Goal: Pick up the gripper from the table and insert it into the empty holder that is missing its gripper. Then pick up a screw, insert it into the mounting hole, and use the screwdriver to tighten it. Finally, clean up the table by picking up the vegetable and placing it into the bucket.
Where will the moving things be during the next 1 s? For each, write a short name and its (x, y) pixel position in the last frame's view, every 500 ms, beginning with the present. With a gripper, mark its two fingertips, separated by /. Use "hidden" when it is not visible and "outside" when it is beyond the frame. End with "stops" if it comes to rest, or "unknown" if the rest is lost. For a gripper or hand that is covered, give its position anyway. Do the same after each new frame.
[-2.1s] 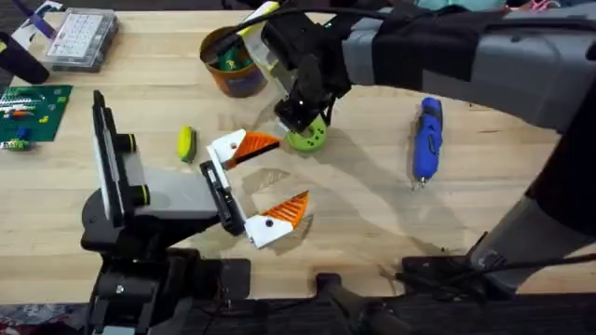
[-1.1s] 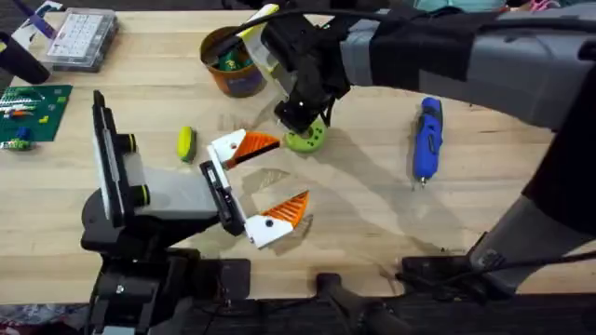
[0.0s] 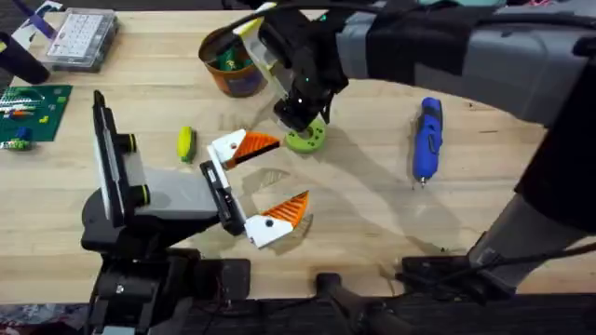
small black screw: hidden (292, 98) (282, 81)
right gripper: (292, 128)/(295, 126) (288, 106)/(293, 103) (278, 80)/(284, 76)

